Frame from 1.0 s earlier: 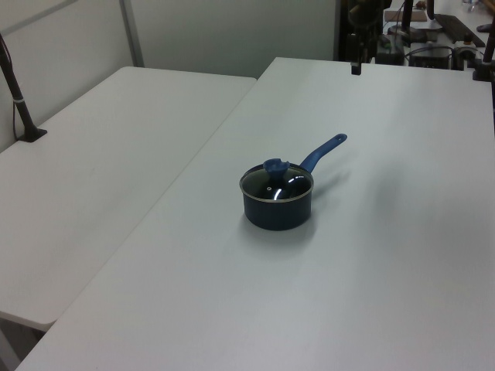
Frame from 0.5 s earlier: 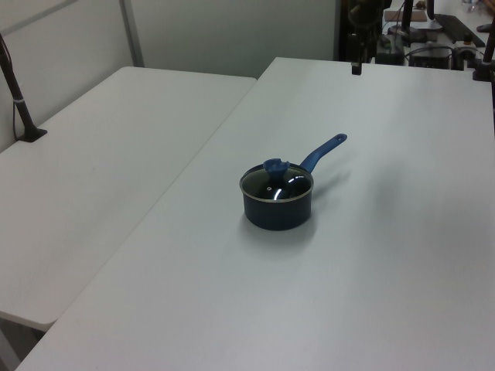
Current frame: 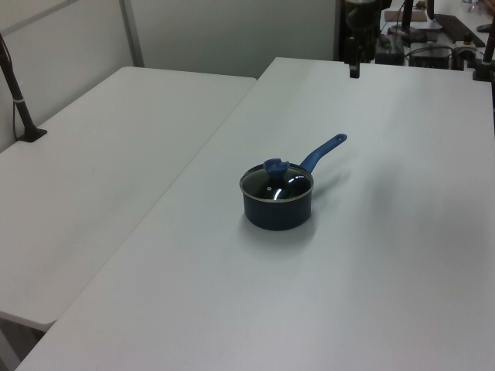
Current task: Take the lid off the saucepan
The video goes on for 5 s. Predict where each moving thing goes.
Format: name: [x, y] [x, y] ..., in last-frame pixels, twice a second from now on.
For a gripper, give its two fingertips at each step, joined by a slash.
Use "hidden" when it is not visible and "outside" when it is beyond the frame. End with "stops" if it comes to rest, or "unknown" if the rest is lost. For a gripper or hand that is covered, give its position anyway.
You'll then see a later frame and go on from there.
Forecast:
glass lid with blue knob: [276, 181] [276, 181] [276, 181] [276, 181] [276, 180] [277, 164] [333, 152] [362, 172] [371, 174] [375, 180] [375, 180]
gripper: [369, 62]/[355, 79] [314, 115]/[297, 131] [286, 148]/[265, 162] [285, 160]/[265, 175] [281, 168]/[268, 179] [281, 148]/[269, 159] [335, 136]/[326, 148] [363, 156]/[354, 168] [373, 159]/[366, 172] [379, 165]/[373, 178] [373, 149]/[362, 169]

